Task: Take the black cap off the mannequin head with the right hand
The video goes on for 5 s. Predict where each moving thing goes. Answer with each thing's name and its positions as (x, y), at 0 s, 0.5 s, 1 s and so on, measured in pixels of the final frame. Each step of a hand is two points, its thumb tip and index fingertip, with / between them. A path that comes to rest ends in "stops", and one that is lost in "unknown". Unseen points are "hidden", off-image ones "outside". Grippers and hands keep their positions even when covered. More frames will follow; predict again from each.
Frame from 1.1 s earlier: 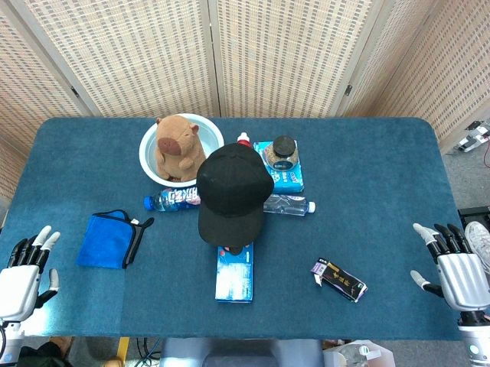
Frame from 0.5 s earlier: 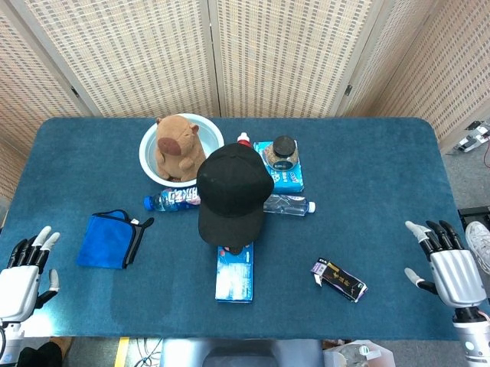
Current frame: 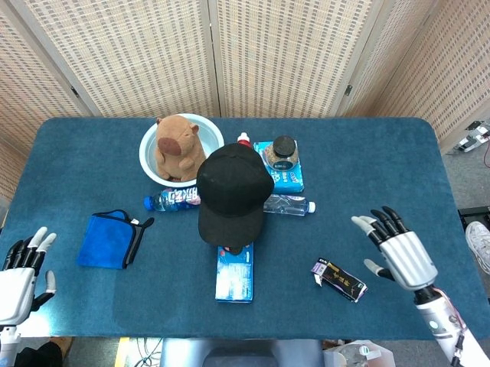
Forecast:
black baseball cap: (233, 193) (233, 193) (233, 193) (233, 193) (233, 193) (232, 193) (235, 192) (234, 187) (232, 181) (228, 166) (226, 148)
right robot hand: (366, 261)/(353, 219) (300, 260)/(279, 230) (266, 255)/(243, 231) (251, 248)/(230, 232) (244, 244)/(225, 228) (241, 243)/(224, 228) (243, 241)/(229, 227) (243, 235)/(229, 220) (240, 219)/(228, 206) (237, 189)/(229, 177) (243, 161)/(236, 150)

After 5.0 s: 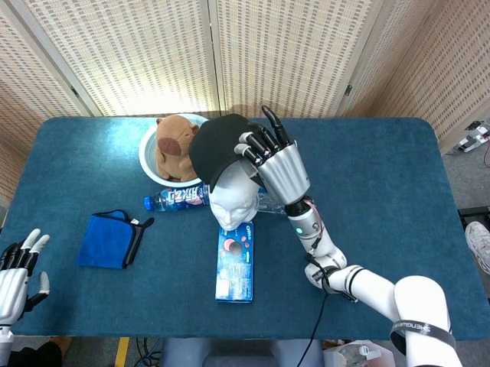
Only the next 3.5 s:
black baseball cap: (226, 148) (233, 127) (299, 119) (349, 146) (347, 166) (341, 182) (338, 195) (349, 201)
left robot hand: (43, 273)/(47, 236) (45, 271)/(51, 236) (53, 271)/(59, 234) (58, 271)/(65, 235) (57, 272)/(64, 236) (56, 273)/(63, 237) (55, 274)/(62, 238) (52, 274)/(59, 239)
right robot hand: (243, 161)/(236, 150) (274, 133)/(269, 118) (337, 130)/(332, 113) (384, 151)/(382, 140) (379, 167)/(377, 157) (367, 184)/(365, 176) (363, 204)/(360, 189) (379, 232)/(370, 182)

